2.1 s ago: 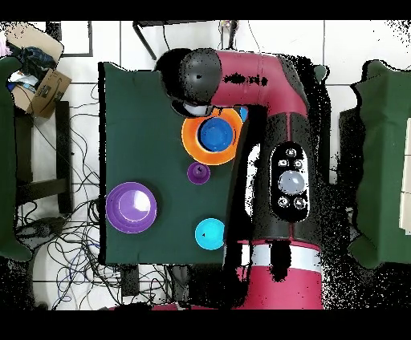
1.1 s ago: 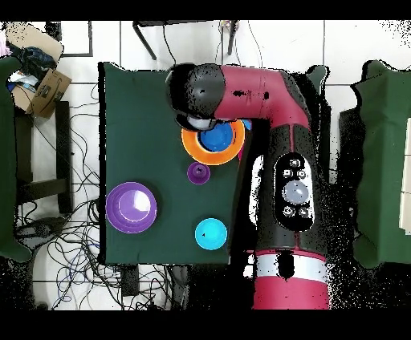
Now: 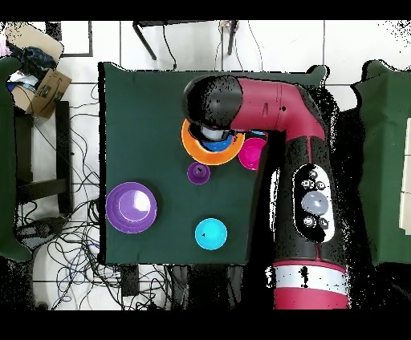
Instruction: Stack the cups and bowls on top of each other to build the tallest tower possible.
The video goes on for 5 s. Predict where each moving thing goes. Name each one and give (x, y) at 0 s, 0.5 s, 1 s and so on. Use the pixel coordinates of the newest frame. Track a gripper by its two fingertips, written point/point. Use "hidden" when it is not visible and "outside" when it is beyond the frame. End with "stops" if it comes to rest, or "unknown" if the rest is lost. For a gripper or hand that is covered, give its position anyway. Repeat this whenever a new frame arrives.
gripper: (215, 119)/(229, 124) (211, 117)/(225, 122) (206, 118)/(221, 122) (185, 121)/(199, 125) (181, 114)/(196, 117) (179, 99)/(193, 103) (175, 93)/(189, 96) (179, 82)/(192, 86) (176, 74)/(189, 78) (180, 66)/(193, 70) (211, 69)/(222, 74)

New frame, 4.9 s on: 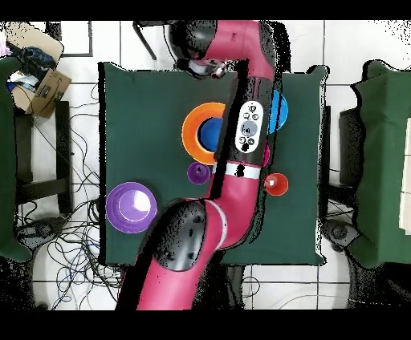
gripper: (204, 69)/(216, 74) (226, 69)/(237, 74) (218, 65)/(230, 70) (213, 63)/(226, 67) (228, 75)/(241, 78) (238, 83)/(250, 86) (243, 88)/(255, 91) (249, 97)/(261, 99) (251, 98)/(263, 101) (246, 97)/(257, 100) (248, 99)/(259, 102)

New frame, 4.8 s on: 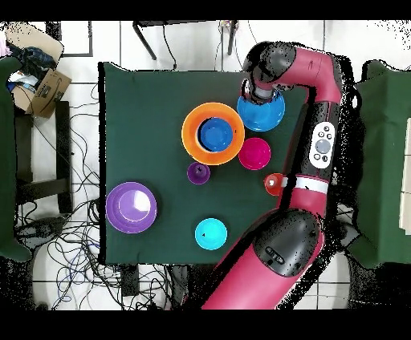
large light blue bowl: (261, 108) (260, 108) (259, 107) (256, 106) (256, 105) (256, 105) (256, 105) (256, 105) (253, 101) (250, 98) (248, 96)
gripper: (247, 98)/(259, 101) (249, 102)/(260, 104) (244, 100)/(256, 103) (240, 97)/(252, 100) (242, 96)/(254, 99) (244, 96)/(256, 100) (244, 95)/(256, 98) (240, 94)/(252, 97) (234, 94)/(246, 96) (231, 92)/(242, 95) (229, 90)/(241, 93)

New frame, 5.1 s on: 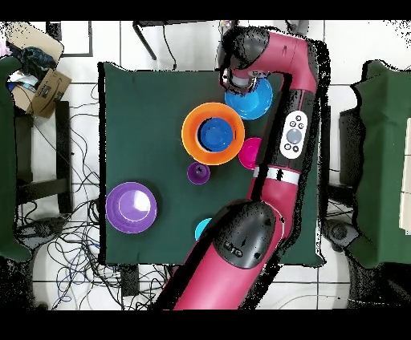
large light blue bowl: (248, 96) (248, 96) (248, 96) (248, 96) (248, 96) (249, 97) (255, 97) (260, 90) (268, 77) (277, 65) (278, 60)
gripper: (229, 90)/(241, 93) (226, 82)/(238, 85) (223, 78)/(235, 81) (226, 81)/(238, 84) (224, 87)/(236, 90) (224, 94)/(233, 96) (234, 90)/(235, 90) (237, 84)/(237, 84) (243, 72)/(243, 72) (249, 62)/(249, 62) (251, 58)/(251, 58)

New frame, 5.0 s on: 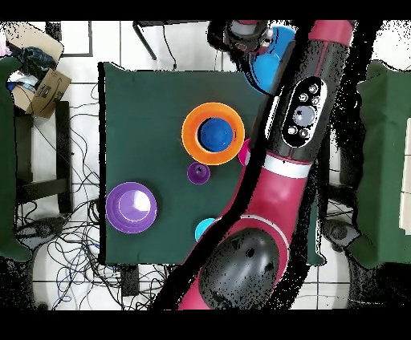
large light blue bowl: (278, 60) (242, 67) (222, 81) (217, 89) (222, 95) (229, 100) (232, 101) (230, 100) (230, 99) (233, 104) (232, 108)
gripper: (251, 58)/(251, 58) (215, 64)/(215, 64) (191, 83)/(191, 83) (189, 91)/(189, 91) (194, 99)/(194, 99) (205, 108)/(205, 108) (207, 104)/(207, 104) (205, 101)/(205, 101) (205, 99)/(205, 99) (210, 101)/(210, 101) (211, 108)/(211, 108)

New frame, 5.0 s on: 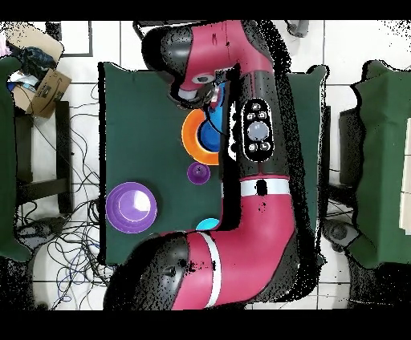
large light blue bowl: (232, 108) (230, 110) (228, 111) (228, 112) (228, 115) (226, 119) (222, 124) (219, 123) (221, 123) (227, 122) (230, 122)
gripper: (211, 108)/(211, 108) (209, 110)/(209, 110) (205, 110)/(205, 110) (205, 111)/(205, 111) (207, 114)/(207, 114) (206, 120)/(206, 120) (201, 123)/(201, 123) (196, 121)/(196, 121) (199, 124)/(199, 124) (208, 125)/(208, 125) (210, 122)/(210, 122)

